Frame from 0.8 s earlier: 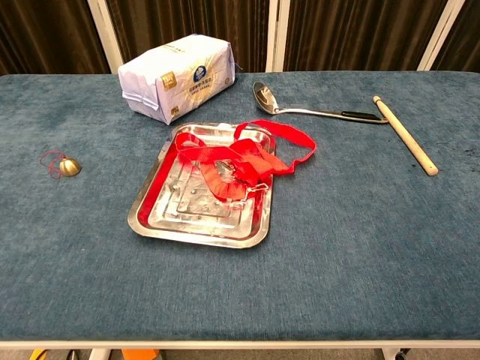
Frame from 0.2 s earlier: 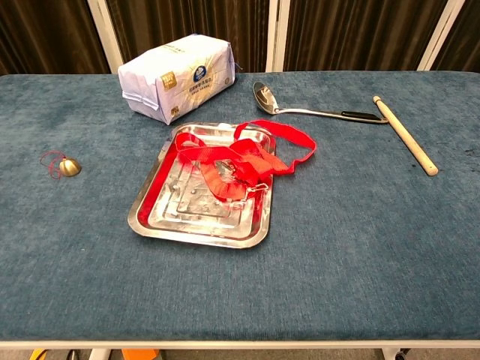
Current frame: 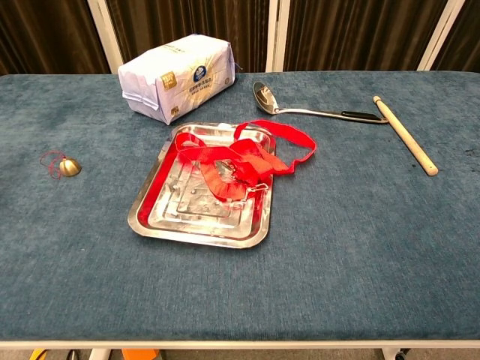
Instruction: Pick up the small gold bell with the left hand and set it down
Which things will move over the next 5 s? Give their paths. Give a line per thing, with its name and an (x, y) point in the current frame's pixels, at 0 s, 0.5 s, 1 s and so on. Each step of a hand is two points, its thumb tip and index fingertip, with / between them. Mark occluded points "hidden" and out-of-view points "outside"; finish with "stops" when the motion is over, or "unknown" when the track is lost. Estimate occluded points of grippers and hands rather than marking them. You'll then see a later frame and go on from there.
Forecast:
small gold bell: (70, 166) (70, 166) (70, 166) (70, 166) (70, 166) (70, 166) (70, 166) (70, 166) (70, 166) (69, 161) (29, 113)
left robot hand: outside (11, 166)/(29, 92) (47, 169)/(61, 118) (53, 167)/(64, 129) (60, 164)/(68, 139) (67, 163)/(72, 146) (67, 163)/(71, 151) (66, 162)/(68, 153) (66, 160)/(67, 155) (65, 154)/(65, 150) outside

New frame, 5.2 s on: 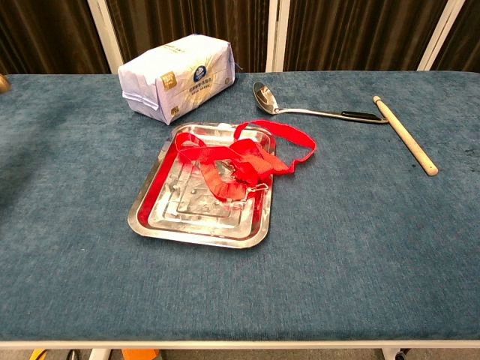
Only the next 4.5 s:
small gold bell: (2, 84) (38, 119) (49, 105) (54, 111) (55, 127) (65, 123) (55, 128) (66, 154) (67, 161) (66, 163)
left robot hand: outside (30, 110)/(31, 105) (42, 95)/(42, 91) (48, 102)/(49, 96) (49, 118)/(49, 113) (56, 113)/(56, 110) (47, 120)/(46, 115) (60, 148)/(59, 143) (62, 155)/(61, 150) (62, 155)/(70, 129)

